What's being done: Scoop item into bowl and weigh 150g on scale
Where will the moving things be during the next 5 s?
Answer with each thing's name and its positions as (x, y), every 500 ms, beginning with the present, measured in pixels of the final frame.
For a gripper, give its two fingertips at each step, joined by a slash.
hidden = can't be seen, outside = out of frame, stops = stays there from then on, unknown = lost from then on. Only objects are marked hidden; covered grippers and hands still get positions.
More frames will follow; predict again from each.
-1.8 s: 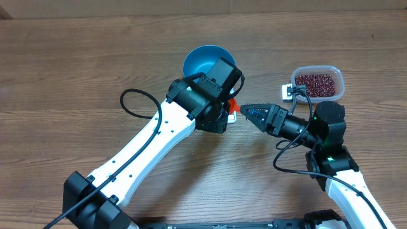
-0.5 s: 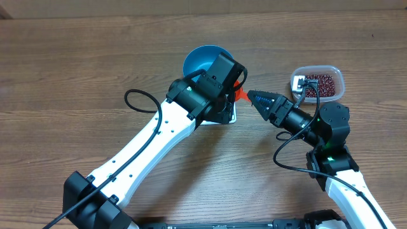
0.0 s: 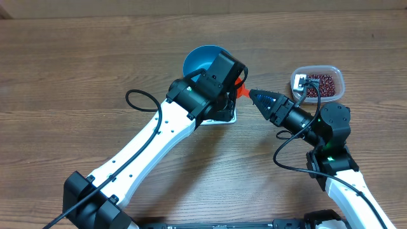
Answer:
orange measuring scoop: (239, 90) (240, 88) (240, 88) (240, 88) (240, 91) (239, 98) (239, 107) (248, 112) (261, 112) (272, 115) (280, 117)
robot's left gripper: (230, 98)/(230, 97) (231, 97)/(231, 96) (231, 97)/(231, 96) (230, 100)/(231, 93) (229, 114)/(233, 79) (228, 122)/(235, 88) (214, 120)/(230, 87) (208, 122)/(231, 94) (199, 116)/(228, 96) (192, 116)/(226, 105) (201, 111)/(216, 109)
robot's right gripper: (252, 92)/(256, 94) (253, 92)/(255, 93) (254, 94)/(254, 94) (254, 94)/(254, 94) (254, 95)/(254, 95) (253, 102)/(253, 102) (252, 113)/(252, 113) (265, 120)/(265, 120) (276, 121)/(276, 121) (281, 127)/(281, 127) (289, 125)/(289, 125)

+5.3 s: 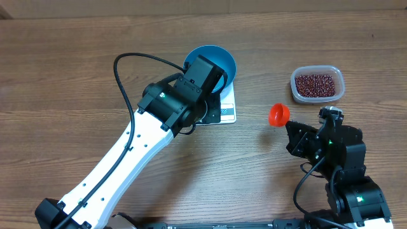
robot's left gripper: (208, 110)/(208, 110) (207, 109)/(207, 109) (213, 110)/(213, 110) (217, 114)/(217, 114) (213, 114)/(214, 114) (221, 112)/(221, 112) (222, 116)/(222, 116) (223, 113)/(223, 113) (221, 111)/(221, 111) stops

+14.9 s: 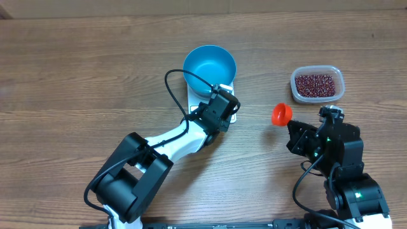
robot's left gripper: (217, 109)/(217, 109) (217, 109)/(217, 109) (217, 110)/(217, 110) (216, 110)/(216, 110) (213, 113)/(213, 113) (210, 111)/(210, 111) (200, 114)/(200, 114) (187, 116)/(199, 120) (175, 113)/(209, 124) (175, 113)/(209, 124) (173, 115)/(207, 127)

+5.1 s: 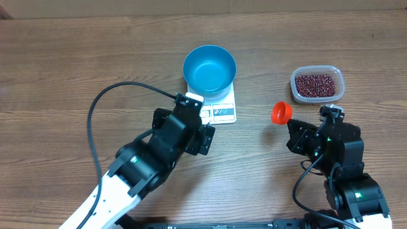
orange measuring scoop: (283, 114) (283, 114) (283, 115) (283, 115) (283, 115) (283, 116) (280, 119) (278, 122) stops
robot's left gripper: (174, 114)/(208, 126) (175, 116)/(209, 129) (174, 122)/(206, 134) stops
robot's right gripper: (291, 123)/(291, 123) (291, 123)/(291, 123) (291, 123)/(291, 123) (291, 123)/(291, 123) (291, 123)/(291, 123) (291, 123)/(291, 123) (291, 123)/(291, 123) (286, 130)/(286, 130) stops

